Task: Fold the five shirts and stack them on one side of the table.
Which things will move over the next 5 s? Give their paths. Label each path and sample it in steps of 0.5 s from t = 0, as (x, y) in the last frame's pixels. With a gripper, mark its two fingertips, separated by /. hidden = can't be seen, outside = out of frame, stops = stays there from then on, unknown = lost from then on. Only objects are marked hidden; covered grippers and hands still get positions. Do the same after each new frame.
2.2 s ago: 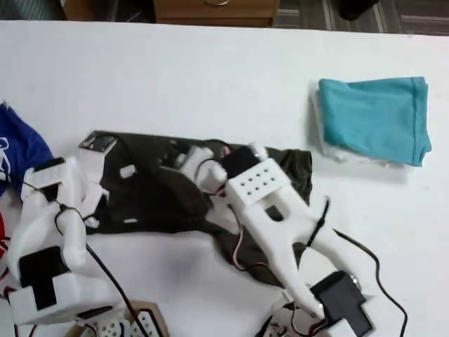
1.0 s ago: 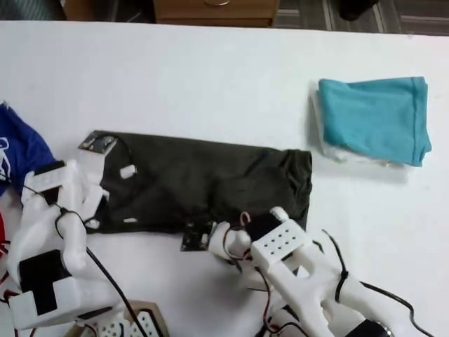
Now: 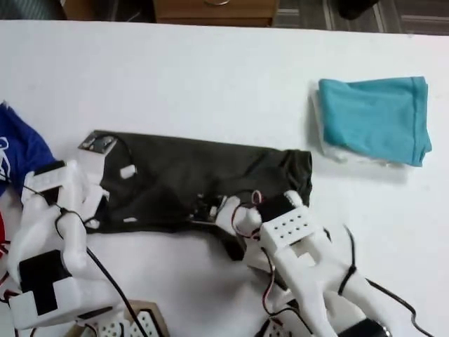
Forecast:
dark olive shirt: (203, 192) (199, 188) (195, 184) stops
right gripper: (255, 258)/(263, 255) (258, 220)/(265, 217) (260, 182)/(268, 180) (263, 155)/(273, 151) (259, 183)/(275, 176) (245, 199)/(255, 193) (238, 182)/(247, 177) (226, 187)/(236, 182) (213, 195)/(222, 190) (208, 208)/(217, 202) (203, 205)/(213, 200)

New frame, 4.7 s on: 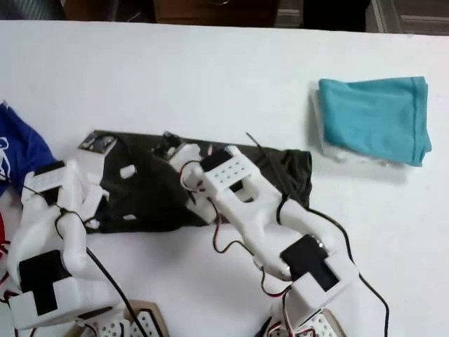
dark olive shirt: (192, 183) (192, 183) (192, 183) (192, 183) (192, 183) (192, 183) (192, 183) (192, 183) (192, 183) (188, 184) (174, 186)
left gripper: (91, 218)/(100, 206) (85, 212)/(94, 201) (58, 191)/(69, 183) outside outside (18, 153)/(31, 135) (73, 176)/(88, 158) (90, 176)/(102, 172) (98, 176)/(105, 173) (89, 176)/(95, 172) (67, 171)/(73, 167)
right gripper: (206, 215)/(215, 209) (213, 195)/(224, 190) (265, 174)/(276, 170) (291, 208)/(302, 205) (295, 215)/(306, 213) (299, 223)/(309, 221) (300, 224)/(310, 223) (300, 224)/(310, 223) (300, 224)/(310, 223) (303, 222)/(313, 221) (314, 219)/(325, 219)

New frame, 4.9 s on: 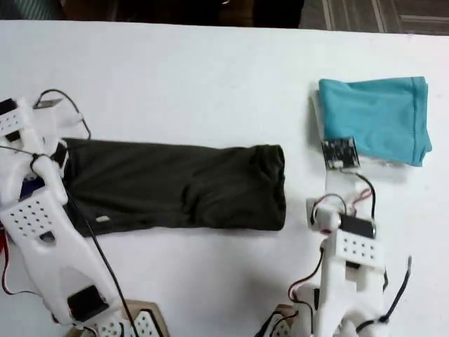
dark olive shirt: (170, 187) (188, 185) (213, 184) (230, 184) stops
left gripper: (56, 174)/(62, 169) (108, 161)/(115, 158) (193, 158)/(199, 158) (251, 156)/(257, 159) (256, 154)/(272, 168) (197, 160)/(208, 158) (229, 193)/(238, 188) (223, 187)/(232, 184) (226, 192)/(236, 187) (240, 193)/(249, 188) (228, 169)/(238, 166)
right gripper: (314, 216)/(326, 216) (311, 229)/(323, 229) (315, 232)/(327, 233) (318, 231)/(329, 232) (318, 231)/(329, 232) (318, 231)/(329, 232) (318, 231)/(329, 232) (328, 231)/(339, 234) (334, 231)/(344, 235) (341, 231)/(351, 236) (342, 231)/(352, 236)

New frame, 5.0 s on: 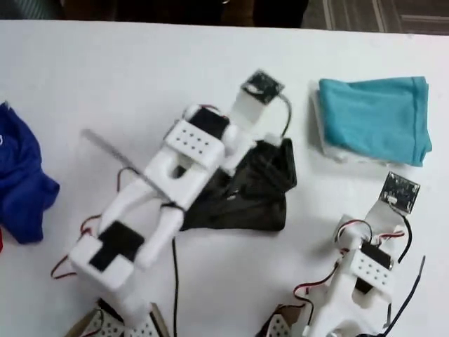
dark olive shirt: (233, 185) (233, 185) (234, 187) (234, 188) (235, 190) (236, 192) stops
left gripper: (228, 169)/(238, 166) (241, 199)/(250, 194) (260, 204)/(268, 201) (258, 219)/(266, 214) (252, 211)/(261, 205) (247, 198)/(256, 193) (261, 227)/(269, 222) (268, 237)/(276, 231) (266, 233)/(275, 227) (248, 194)/(257, 188) (176, 160)/(188, 157)
right gripper: (342, 231)/(352, 236) (342, 231)/(352, 236) (342, 231)/(352, 236) (342, 231)/(352, 236) (342, 231)/(352, 236) (342, 231)/(352, 236) (342, 231)/(352, 236) (342, 231)/(352, 236) (342, 231)/(352, 236) (340, 226)/(350, 231) (323, 200)/(334, 201)

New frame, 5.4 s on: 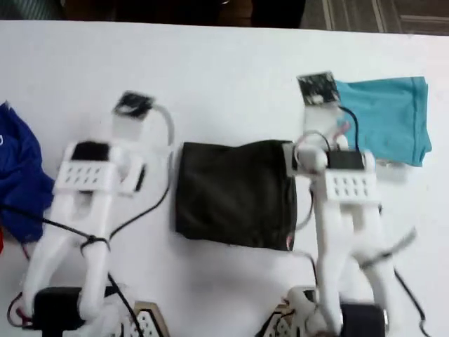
dark olive shirt: (236, 194) (236, 194) (237, 189) (238, 184) (238, 182) (239, 181) (239, 181) (238, 182) (238, 184) stops
left gripper: (127, 187)/(138, 185) (107, 213)/(118, 212) (107, 214)/(118, 212) (107, 214)/(119, 213) (107, 214)/(119, 213) (107, 214)/(119, 213) (127, 173)/(139, 172) (168, 155)/(178, 153) (191, 154)/(200, 152) (186, 153)/(195, 150) (180, 159)/(190, 155)
right gripper: (293, 164)/(304, 162) (276, 140)/(290, 137) (273, 133)/(286, 131) (271, 127)/(283, 125) (273, 125)/(284, 123) (274, 124)/(292, 121) (273, 157)/(289, 153) (273, 204)/(286, 200) (278, 232)/(290, 228) (282, 231)/(294, 227) (284, 195)/(296, 191)

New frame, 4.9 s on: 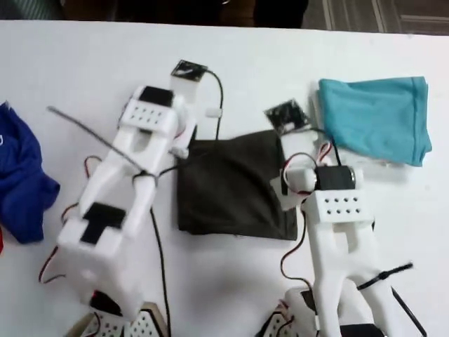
dark olive shirt: (238, 186) (238, 187) (237, 188) (237, 190) (237, 192) (237, 192) (236, 193) (236, 193) (236, 192) (299, 141) (345, 110)
left gripper: (179, 152)/(189, 148) (184, 188)/(193, 184) (188, 224)/(197, 219) (189, 233)/(197, 228) (183, 220)/(193, 215) (156, 195)/(167, 191) (134, 184)/(145, 183) (123, 182)/(134, 181) (114, 182)/(126, 180) (115, 187)/(126, 185) (116, 190)/(127, 189)
right gripper: (286, 198)/(297, 194) (280, 181)/(292, 178) (275, 165)/(287, 162) (282, 153)/(296, 151) (288, 154)/(308, 152) (272, 174)/(300, 167) (261, 185)/(290, 176) (262, 185)/(284, 177) (266, 180)/(276, 176) (319, 131)/(328, 131) (363, 101)/(372, 103)

